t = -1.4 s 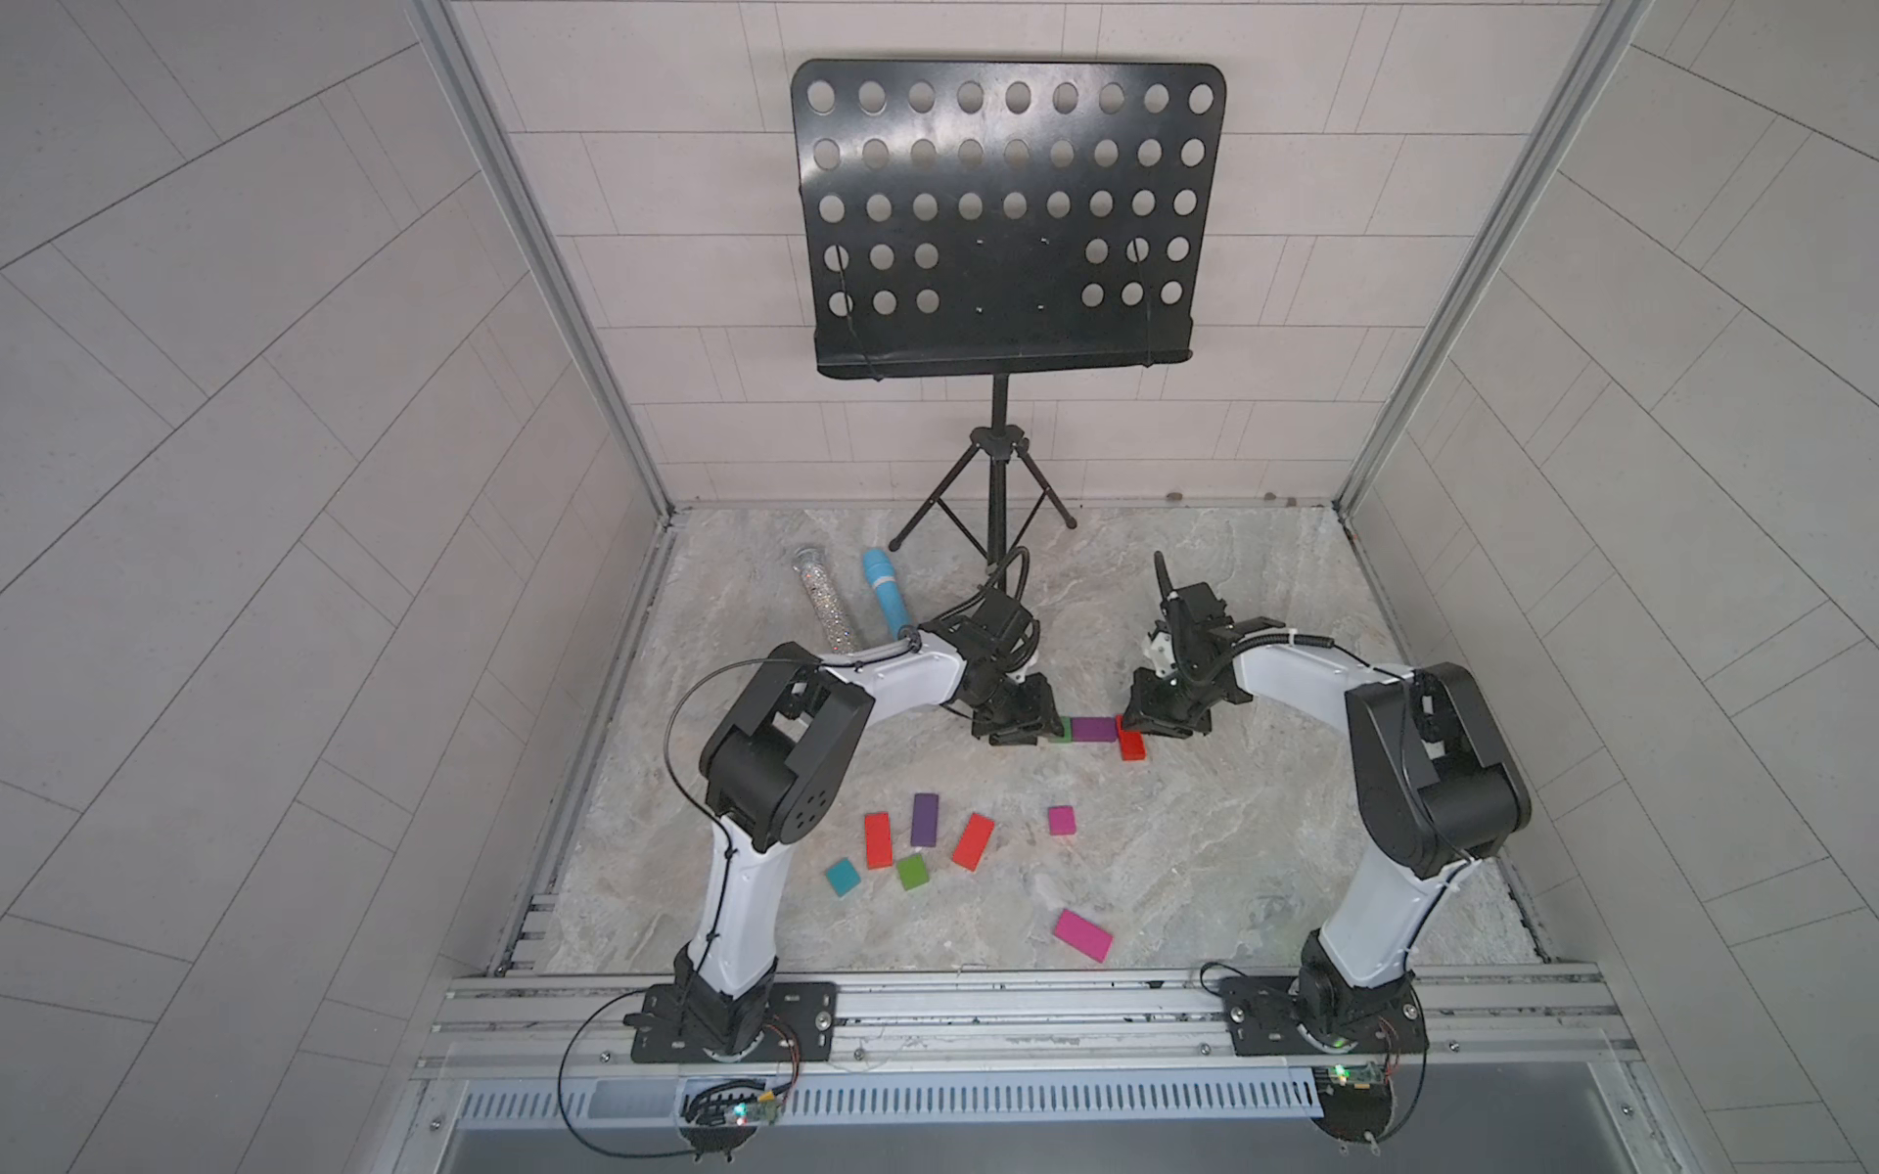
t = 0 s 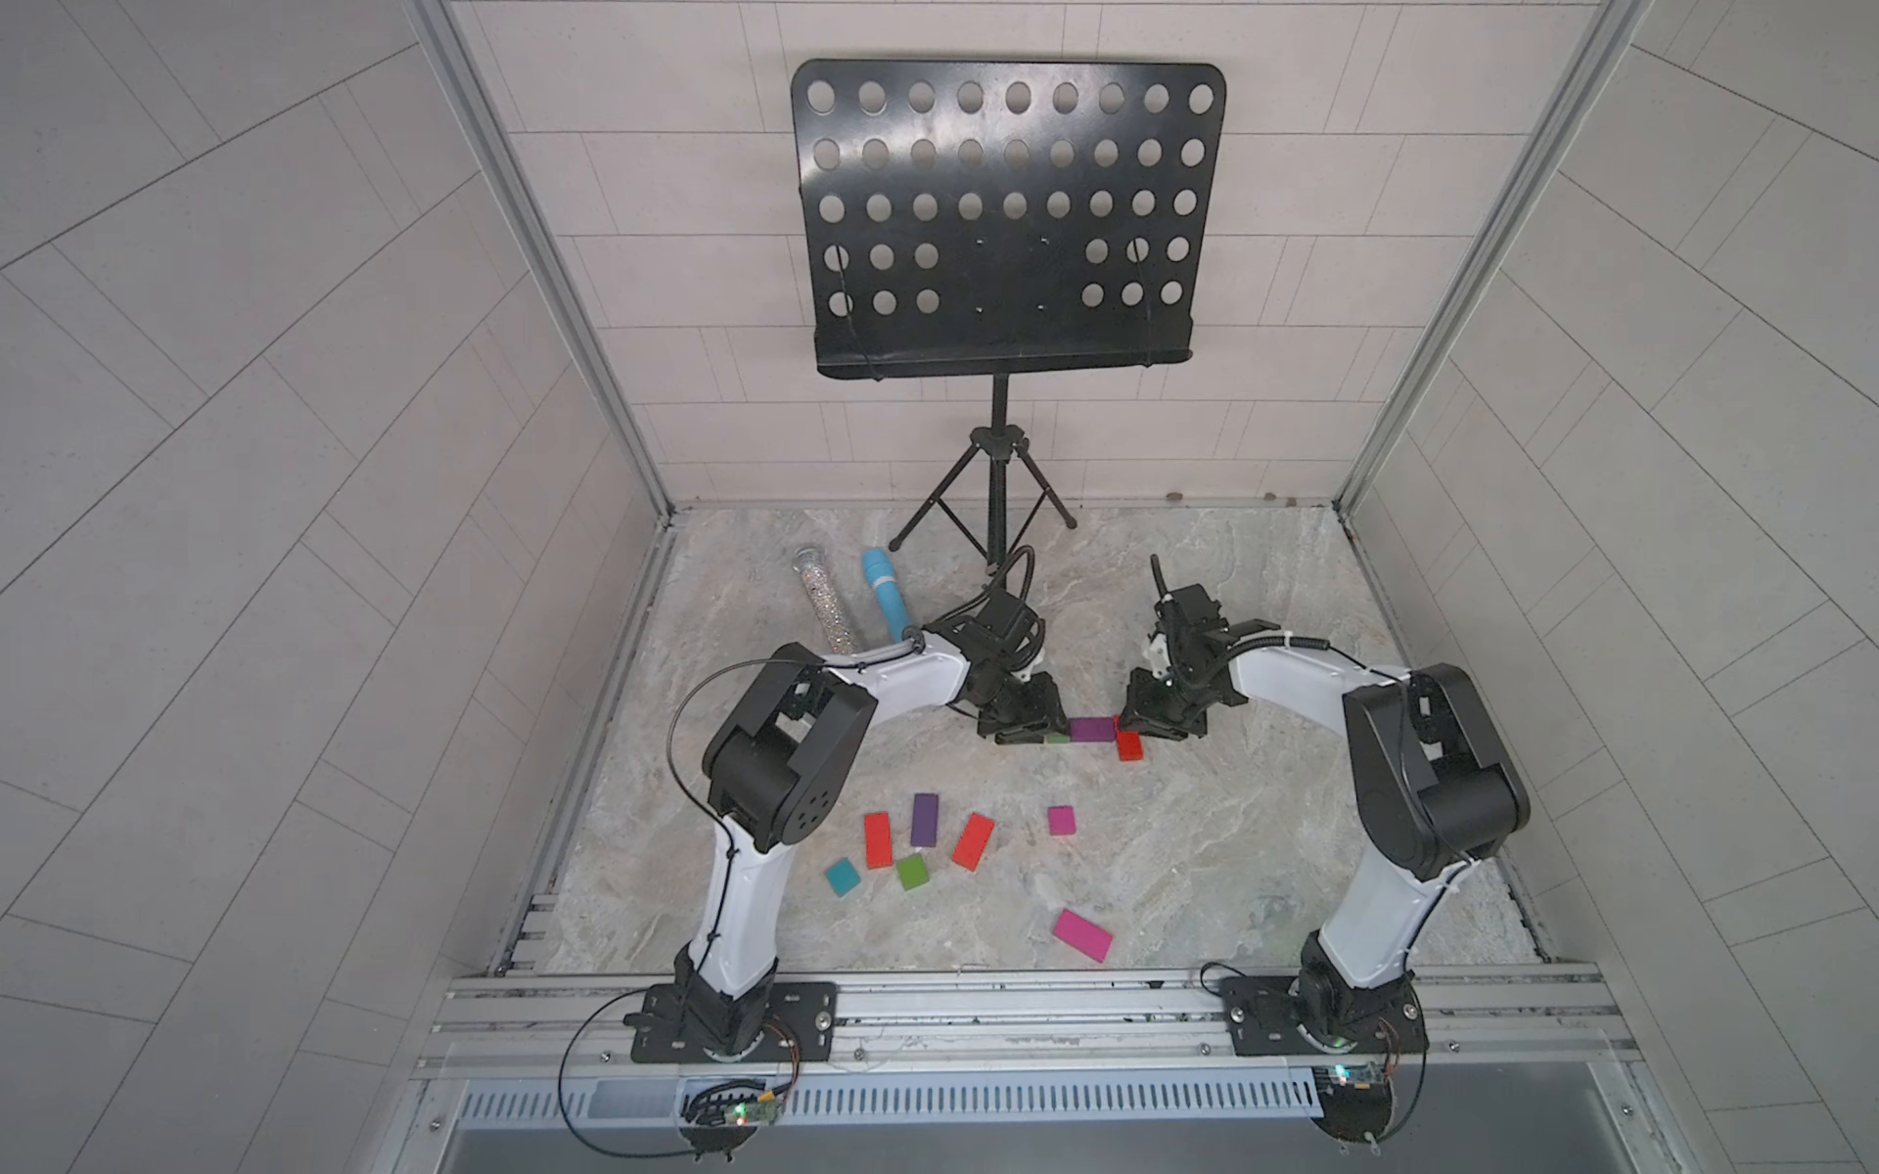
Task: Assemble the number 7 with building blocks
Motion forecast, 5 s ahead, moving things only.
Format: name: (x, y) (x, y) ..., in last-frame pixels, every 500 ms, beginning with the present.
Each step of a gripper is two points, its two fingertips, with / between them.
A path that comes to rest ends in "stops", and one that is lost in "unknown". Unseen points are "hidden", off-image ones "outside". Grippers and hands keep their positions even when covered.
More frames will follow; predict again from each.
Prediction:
long magenta block: (1080, 933) (1080, 933) (1080, 933) (1080, 933) (1080, 933) (1080, 933) hidden hidden (1122, 787) (1138, 787) (1139, 789)
left gripper: (1042, 740)/(1069, 731) (1026, 732)/(1063, 722) (1009, 725)/(1058, 714) (981, 721)/(1040, 708) (909, 733)/(971, 711) (850, 743)/(914, 715) (841, 750)/(908, 721) (837, 754)/(905, 725) (841, 747)/(907, 715) (890, 743)/(954, 720) (921, 745)/(986, 727)
right gripper: (1119, 725)/(1145, 737) (1123, 717)/(1146, 730) (1127, 708)/(1147, 724) (1128, 723)/(1142, 742) (1116, 828)/(1113, 858) (1102, 916)/(1080, 954) (1093, 919)/(1067, 954) (1090, 916)/(1066, 949) (1101, 827)/(1128, 817) (1120, 798)/(1161, 789) (1119, 795)/(1161, 790)

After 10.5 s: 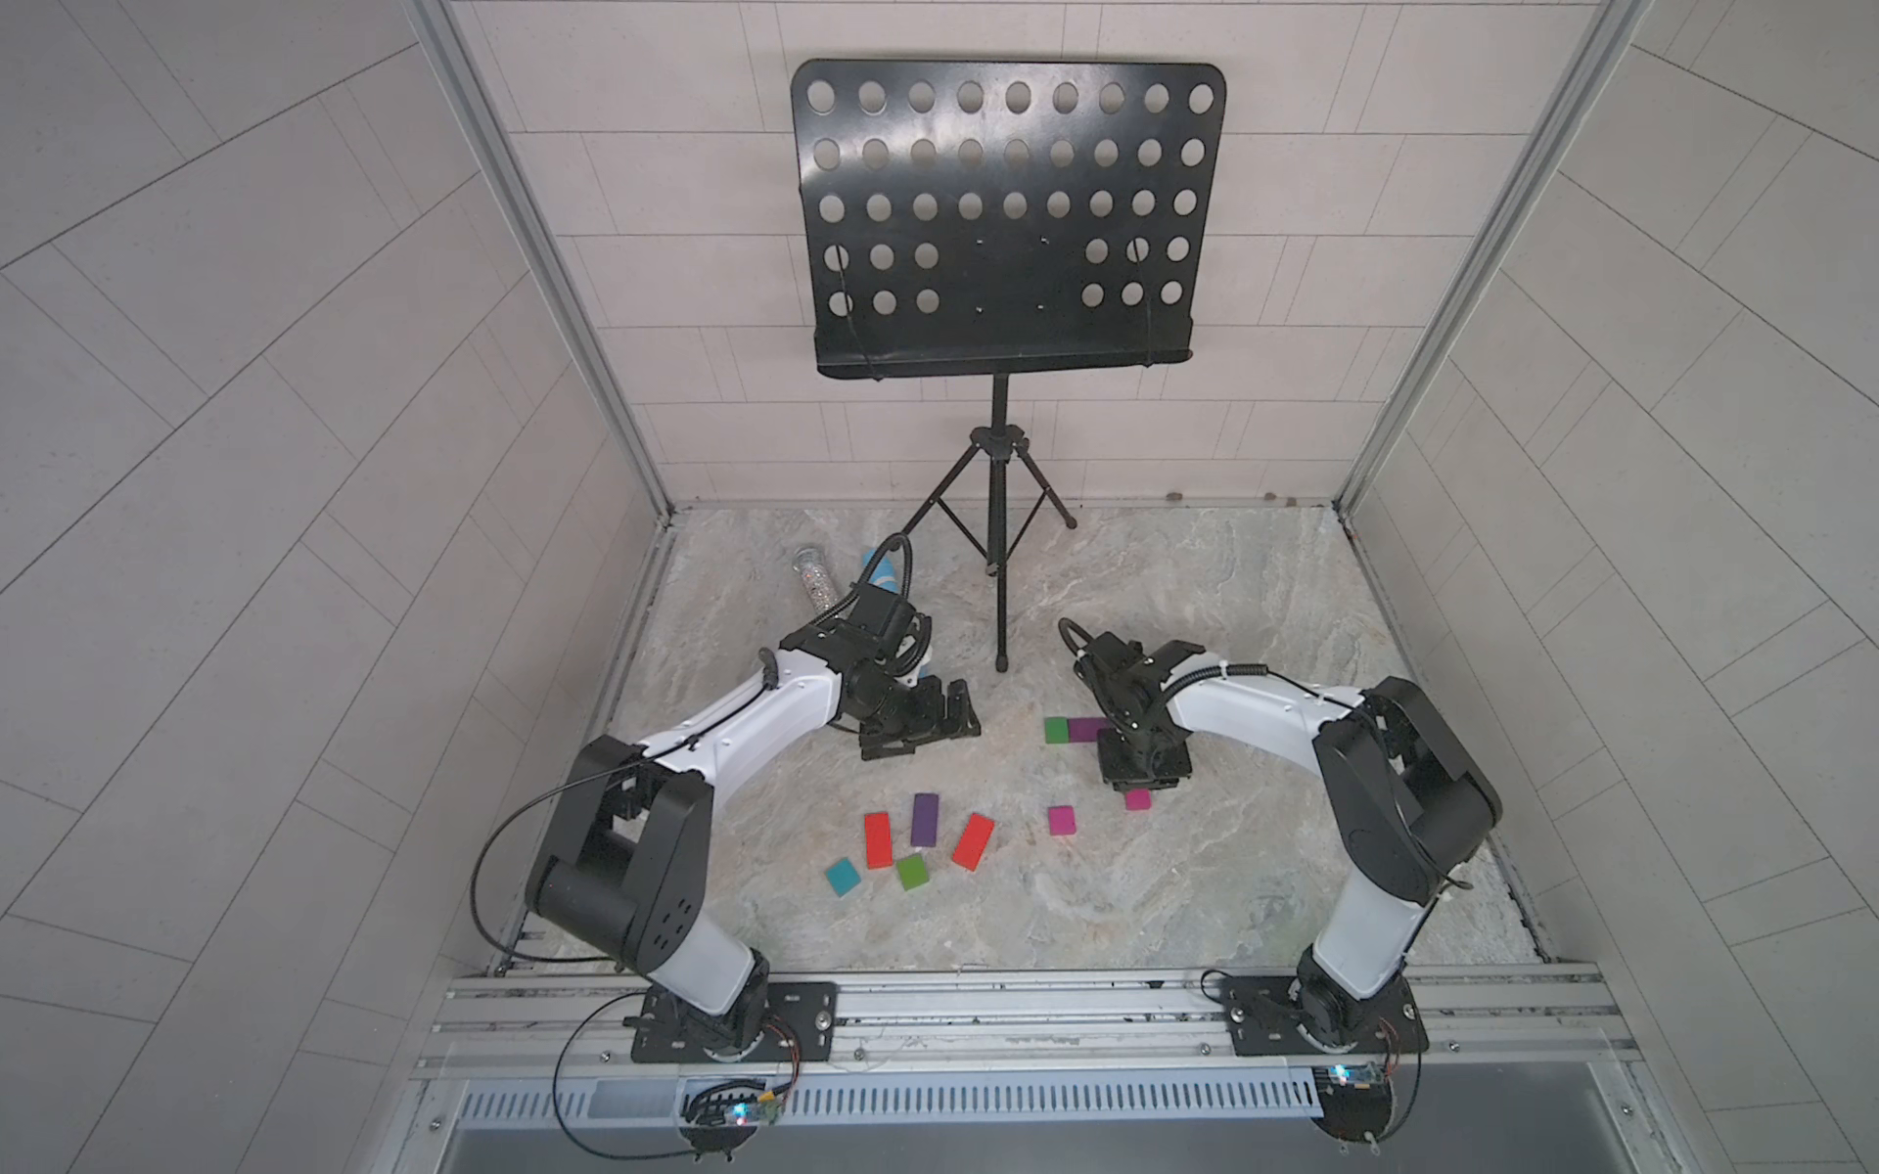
left gripper: (916, 748)/(981, 731) (916, 748)/(981, 731) (913, 748)/(978, 731) (907, 749)/(972, 730) (892, 751)/(956, 728) (875, 753)/(939, 728) stops
right gripper: (1113, 787)/(1157, 784) (1113, 787)/(1157, 784) (1113, 787)/(1157, 784) (1106, 784)/(1155, 781) (1089, 786)/(1151, 781) (1057, 825)/(1121, 810) (1041, 841)/(1098, 824) (1045, 836)/(1088, 825) (1080, 830)/(1119, 824) (1145, 851)/(1186, 851) (1127, 842)/(1169, 842)

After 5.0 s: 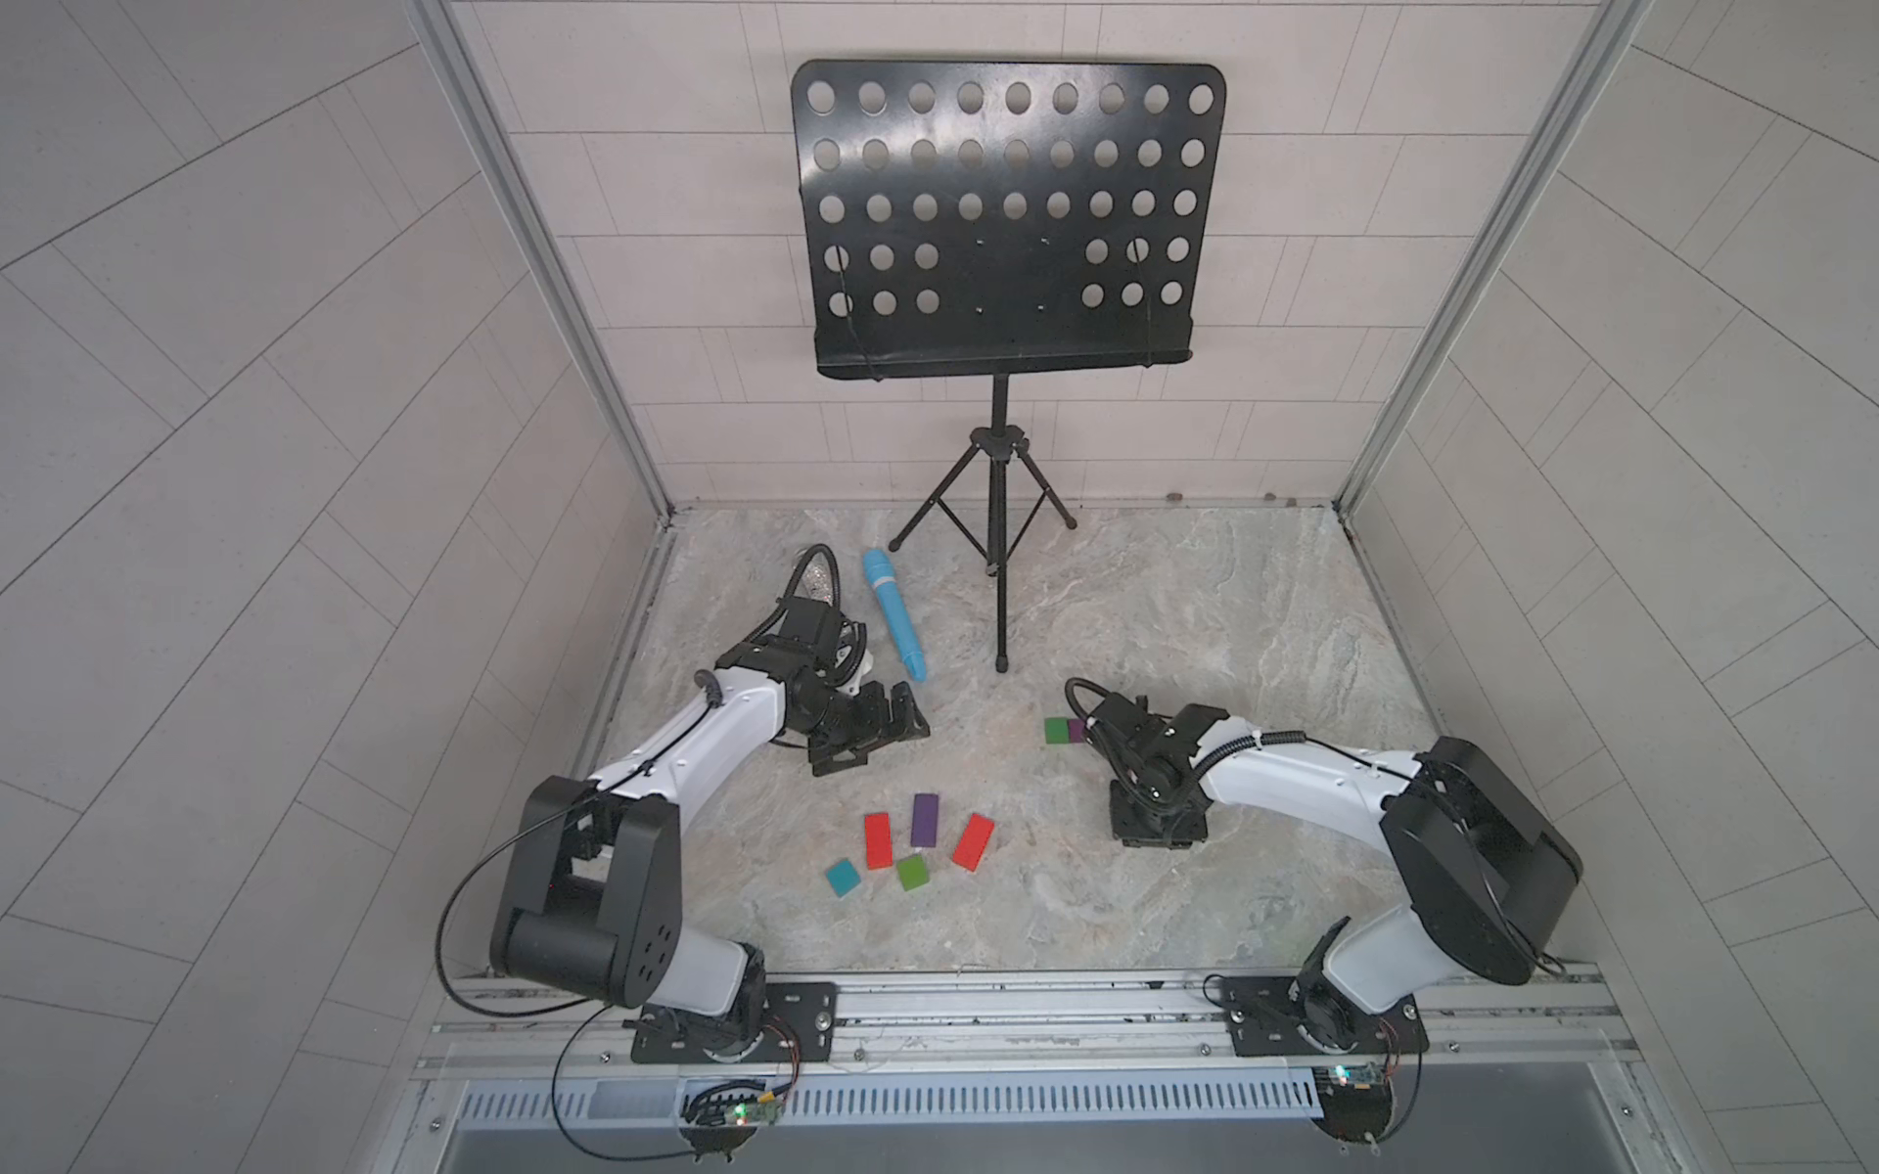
left gripper: (866, 760)/(931, 731) (866, 760)/(931, 731) (866, 760)/(931, 731) (866, 760)/(931, 731) (866, 760)/(931, 731) (849, 769)/(916, 743) (832, 777)/(901, 755) (816, 796)/(887, 776) (816, 827)/(889, 809) (800, 876)/(871, 846) (809, 887)/(871, 846)
right gripper: (1127, 842)/(1169, 842) (1122, 834)/(1163, 834) (1122, 834)/(1163, 834) (1119, 834)/(1160, 834) (1119, 831)/(1163, 831) (1109, 809)/(1163, 810) (1099, 787)/(1163, 789) (1083, 764)/(1149, 766) (1075, 745)/(1136, 745) (1069, 731)/(1120, 734) (1069, 718)/(1117, 723)

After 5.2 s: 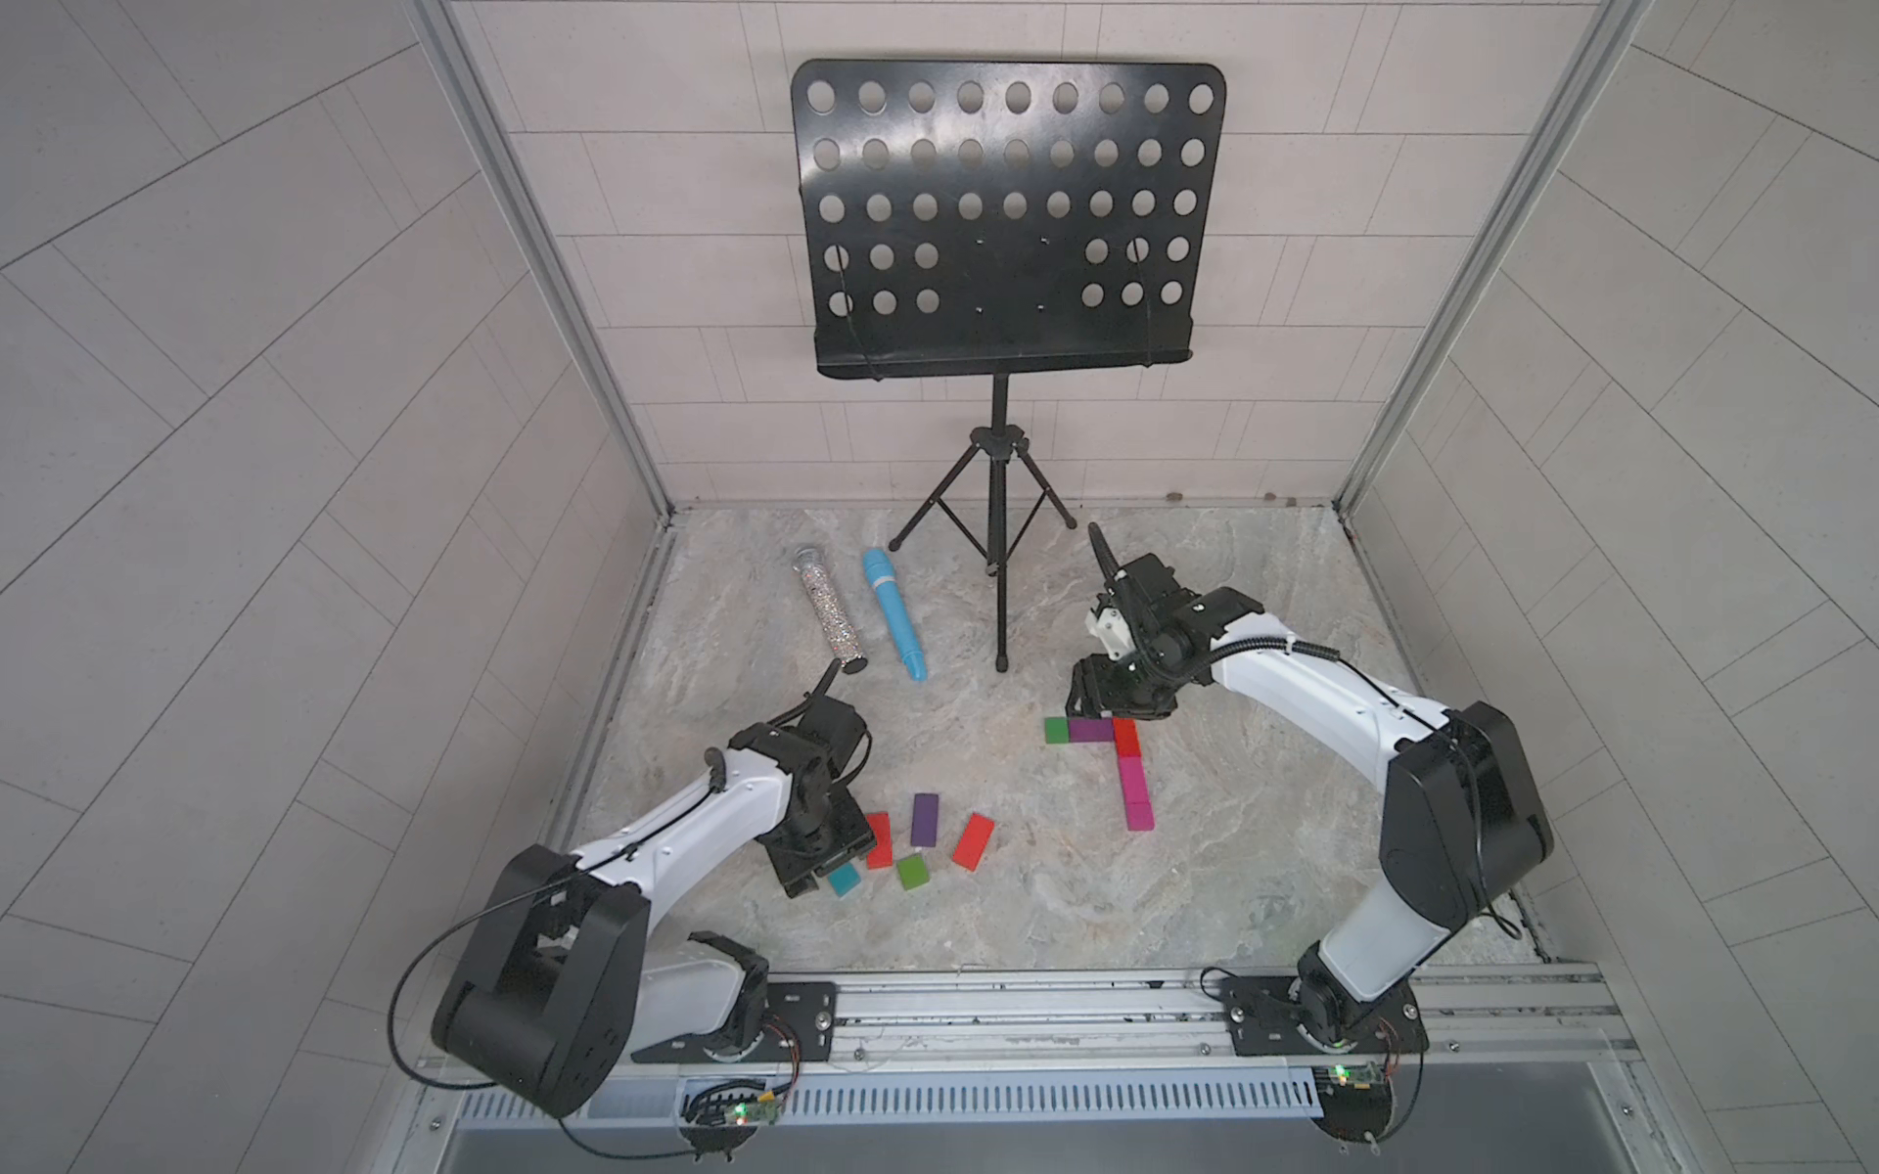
small teal block: (843, 875) (843, 875) (845, 843) (852, 775) (870, 747) (884, 725) stops
left gripper: (813, 889)/(872, 845) (821, 886)/(865, 854) (827, 851)/(862, 829) (834, 780)/(870, 761) (850, 746)/(887, 738) (864, 719)/(902, 719) (869, 721)/(905, 719) (855, 724)/(893, 717) (812, 730)/(857, 711) (769, 736)/(820, 706) (763, 751)/(818, 716)
right gripper: (1069, 713)/(1116, 719) (1070, 710)/(1118, 715) (1065, 699)/(1112, 702) (1049, 682)/(1096, 682) (1037, 688)/(1087, 688) (1028, 693)/(1081, 693) (1030, 695)/(1082, 693) (1014, 711)/(1068, 705) (974, 749)/(1030, 735) (933, 788)/(991, 766) (915, 814)/(974, 793)

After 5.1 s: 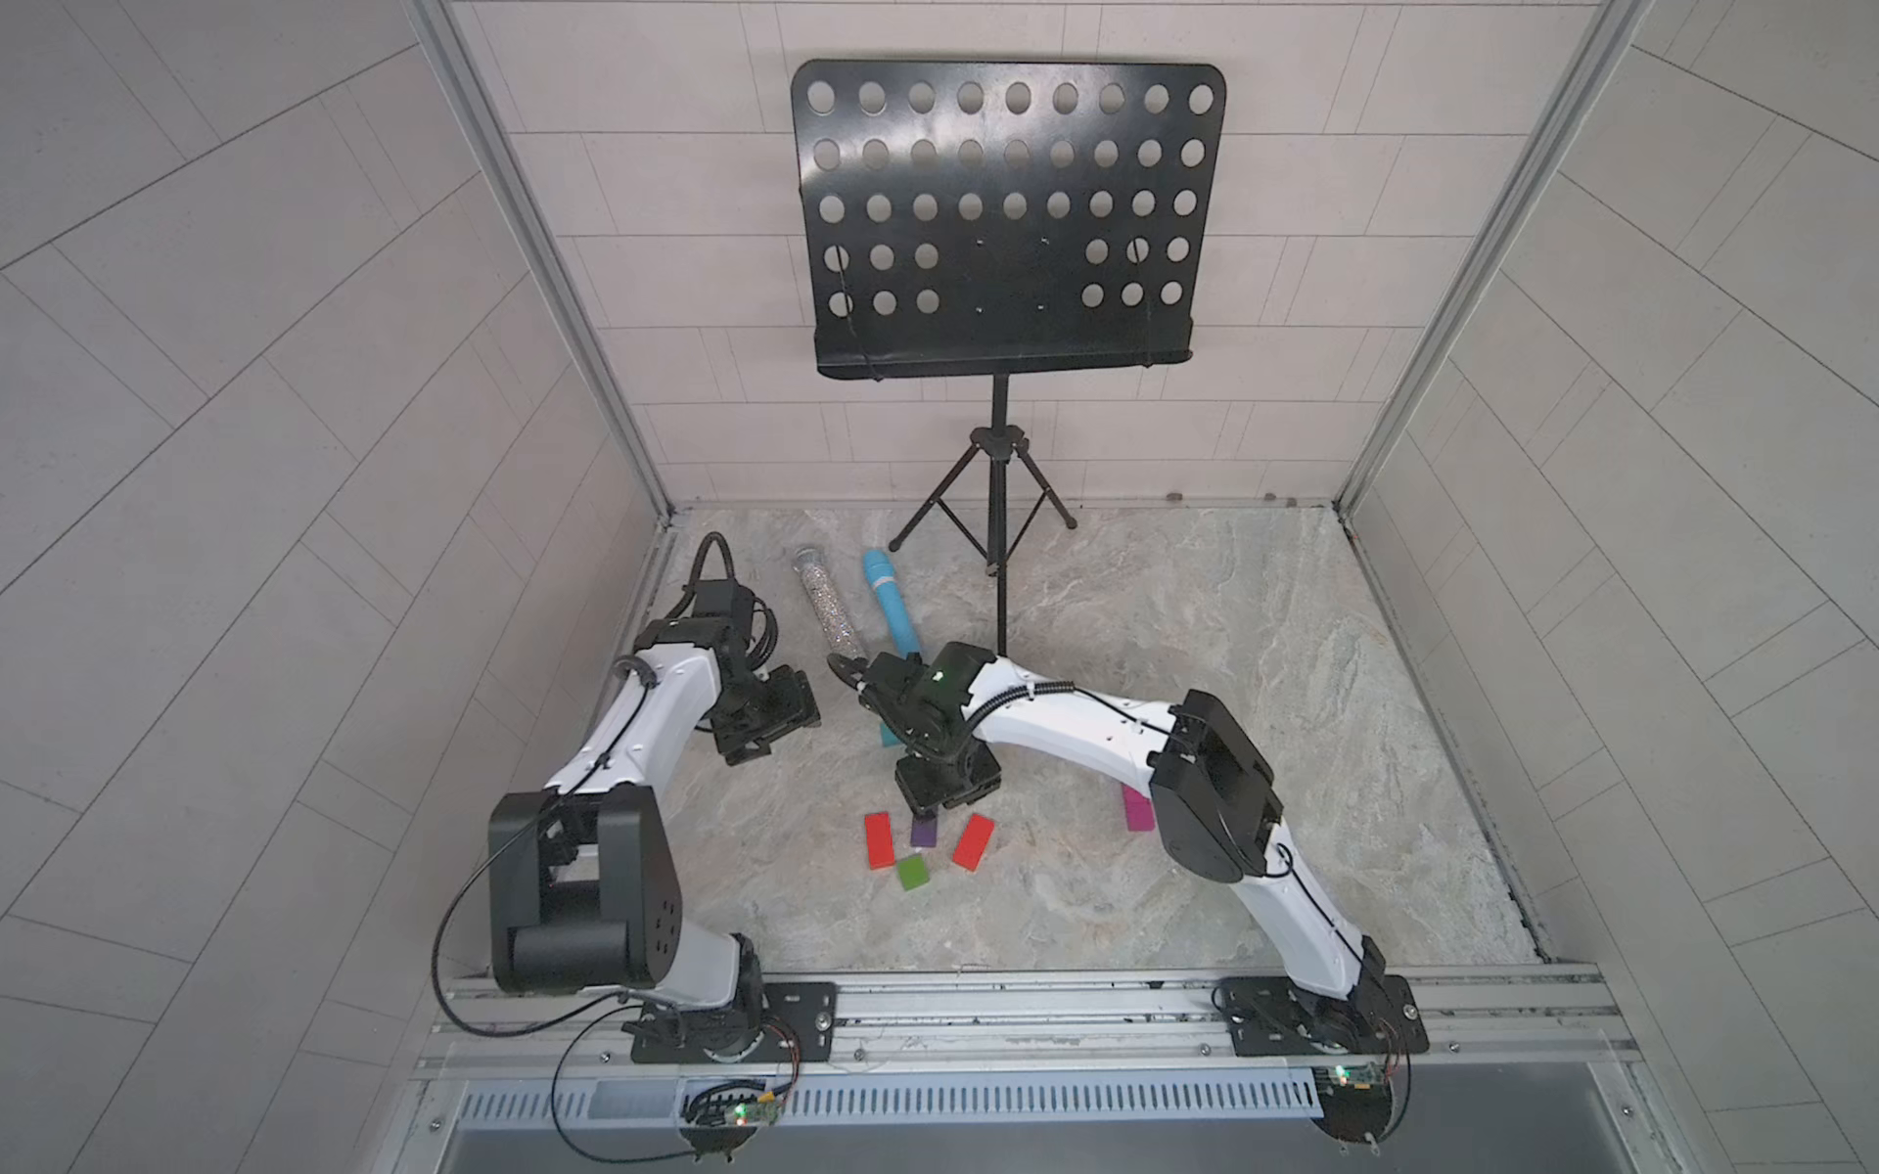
long purple block: (925, 819) (925, 819) (925, 819) (941, 786) hidden hidden hidden hidden (948, 731) stops
left gripper: (763, 754)/(819, 719) (761, 760)/(816, 725) (760, 760)/(816, 725) (760, 760)/(816, 725) (793, 744)/(844, 706) (818, 739)/(862, 704) (837, 740)/(878, 707) (842, 742)/(883, 710) (839, 742)/(879, 714) (848, 740)/(883, 716) (857, 738)/(888, 718)
right gripper: (913, 819)/(972, 798) (902, 822)/(958, 809) (907, 822)/(945, 810) (924, 792)/(962, 780) (966, 726)/(985, 707) (958, 729)/(973, 703) (948, 743)/(963, 713) (946, 748)/(958, 716) (950, 717)/(968, 688) (956, 722)/(977, 707) (963, 726)/(986, 726)

